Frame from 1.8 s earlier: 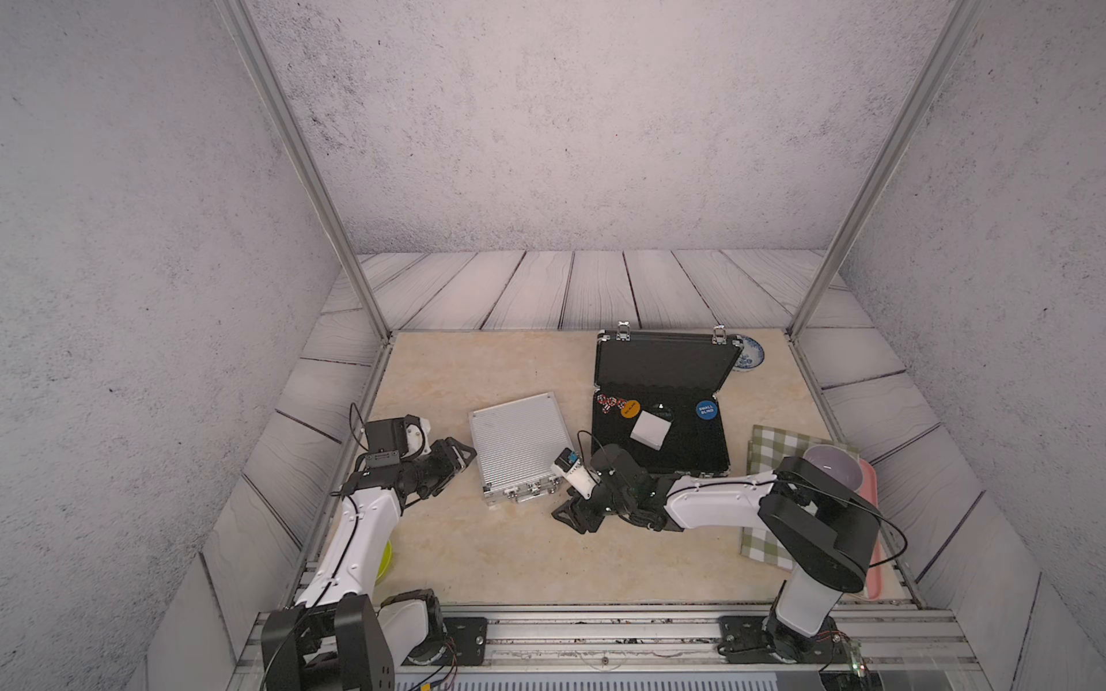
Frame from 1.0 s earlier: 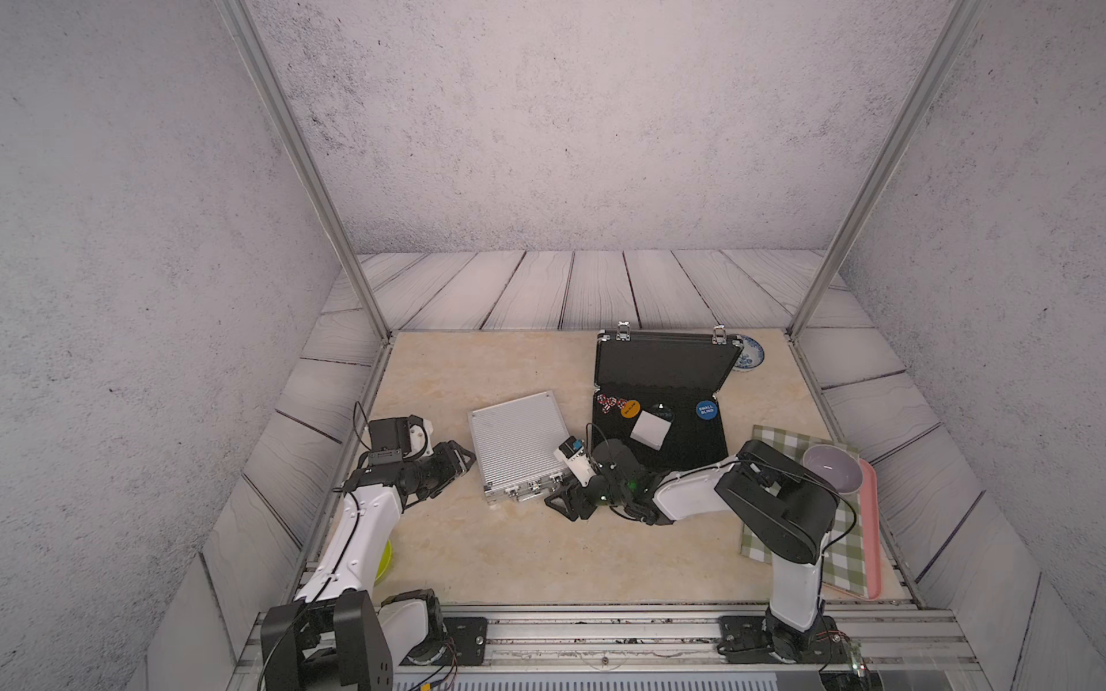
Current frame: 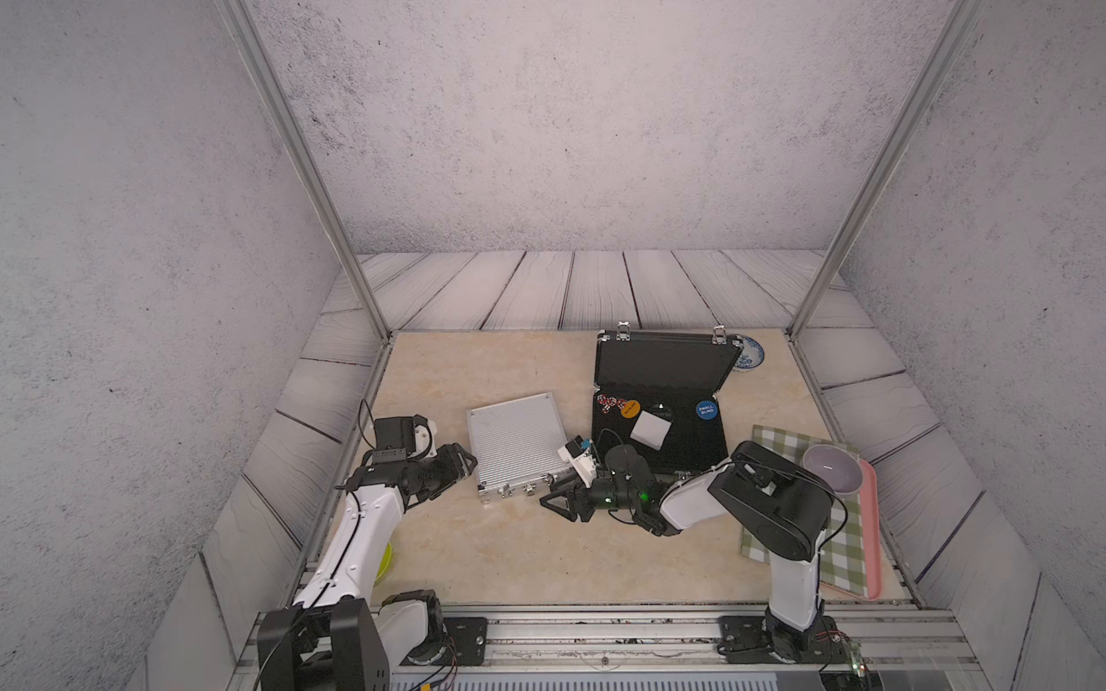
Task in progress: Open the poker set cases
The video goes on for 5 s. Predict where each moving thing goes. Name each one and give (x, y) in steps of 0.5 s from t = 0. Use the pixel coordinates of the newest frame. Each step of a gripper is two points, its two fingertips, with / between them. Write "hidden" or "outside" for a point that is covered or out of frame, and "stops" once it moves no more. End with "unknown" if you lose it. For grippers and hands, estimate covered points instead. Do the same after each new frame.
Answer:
robot's left gripper: (456, 474)/(476, 461) (471, 457)/(499, 461) (501, 474)/(524, 489) (496, 473)/(518, 487) stops
robot's right gripper: (541, 501)/(550, 490) (539, 497)/(549, 486) (538, 497)/(548, 486) (529, 504)/(540, 489) (527, 507)/(541, 491) (522, 505)/(536, 489) (521, 505)/(533, 491) (520, 501)/(531, 488) (522, 507)/(537, 492) (516, 506)/(532, 490) (517, 512)/(529, 498)

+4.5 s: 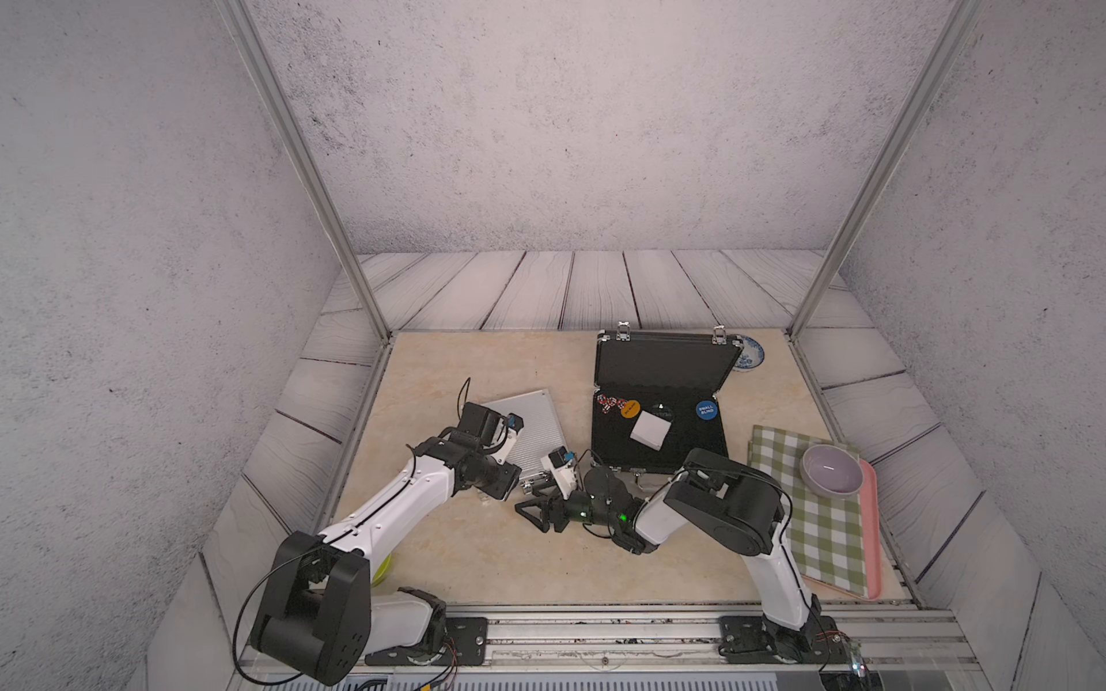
robot's left gripper: (494, 470)/(516, 483) (494, 470)/(516, 482) (494, 469)/(516, 481) (494, 469)/(516, 481) (494, 469)/(516, 481) (494, 469)/(516, 481) (494, 469)/(516, 481) (494, 468)/(516, 481) (481, 460)/(511, 474) (454, 454)/(486, 447) (474, 467)/(492, 450)

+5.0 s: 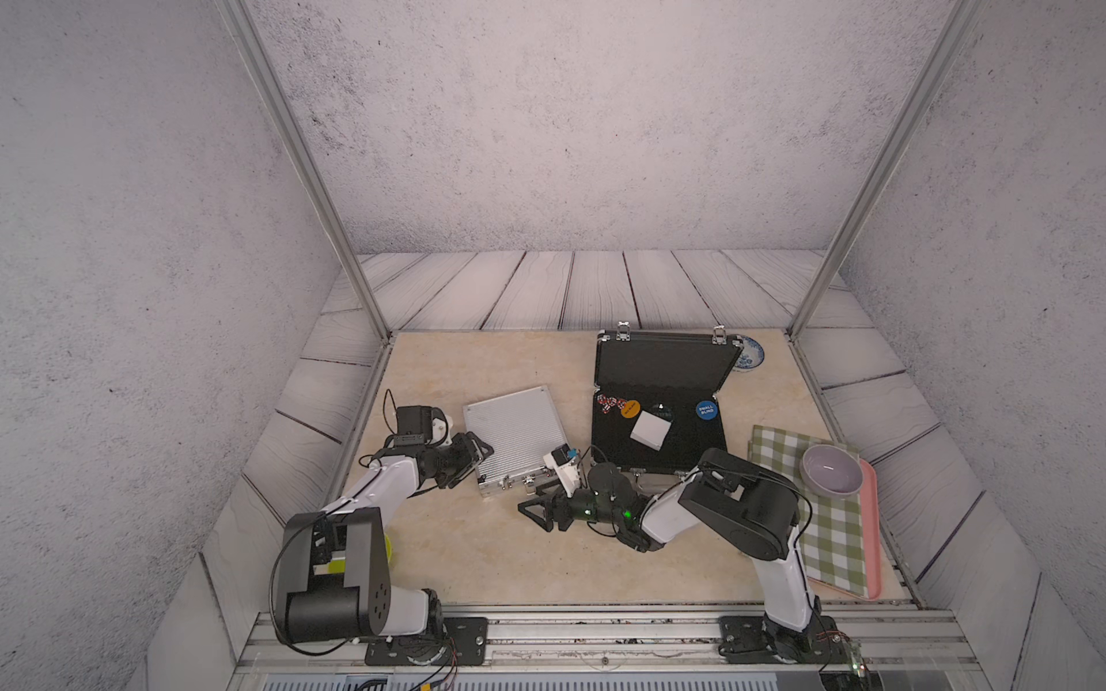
silver aluminium poker case: (517, 437) (519, 437) (520, 437) (520, 437) (518, 437) (521, 441) (523, 451) (525, 464) stops
robot's left gripper: (475, 466)/(492, 450) (476, 463)/(493, 447) (477, 463)/(493, 447) (477, 463)/(493, 447) (476, 462)/(490, 446) (473, 457)/(488, 440) (471, 447)/(484, 429) (469, 435)/(481, 415) (467, 425)/(477, 404) (465, 416)/(473, 394) (468, 400)/(475, 376)
robot's right gripper: (519, 507)/(534, 491) (538, 504)/(555, 489) (561, 437)/(585, 432) (546, 448)/(571, 445) (546, 448)/(567, 448) (548, 444)/(568, 444) (551, 432)/(570, 433) (553, 425)/(572, 427) (553, 416)/(571, 422) (553, 407)/(570, 417) (559, 383)/(573, 400)

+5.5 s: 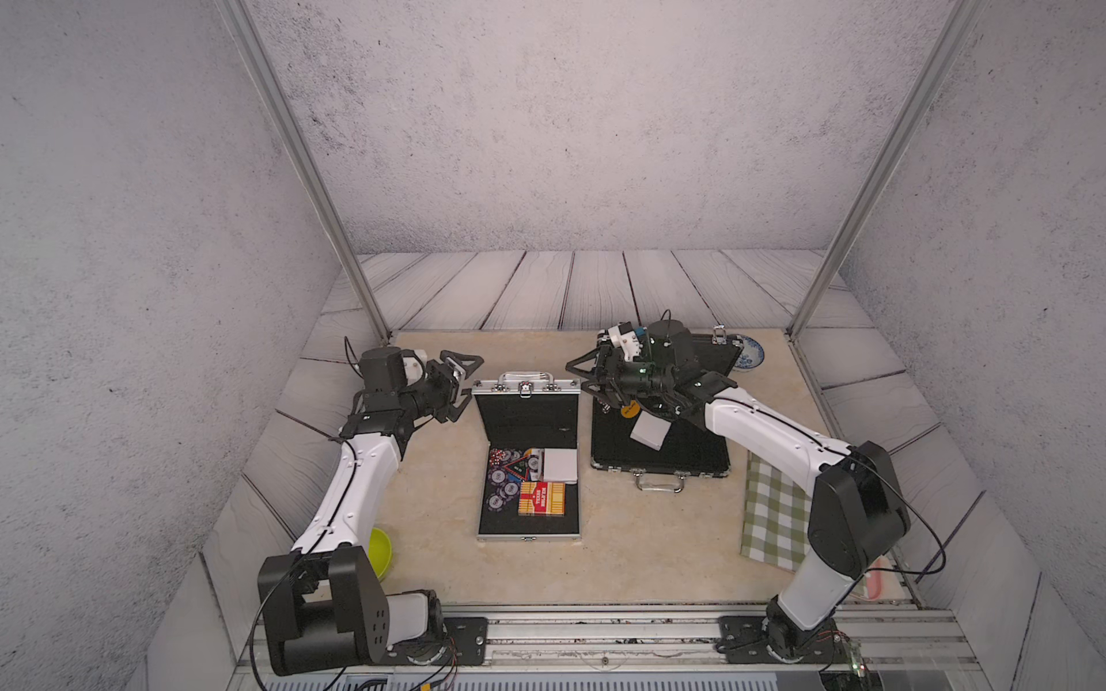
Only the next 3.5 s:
robot's left gripper: (474, 390)/(481, 359) (475, 384)/(483, 347) (425, 379)/(444, 344) (383, 414)/(423, 392) (377, 435)/(421, 417) (416, 429)/(455, 422) (422, 420)/(461, 419) (425, 411)/(467, 409)
robot's right gripper: (566, 367)/(580, 386) (581, 351)/(596, 369) (597, 339)/(620, 349) (766, 338)/(815, 348) (762, 429)/(804, 440) (741, 427)/(782, 433) (732, 424)/(775, 431) (732, 418)/(776, 425)

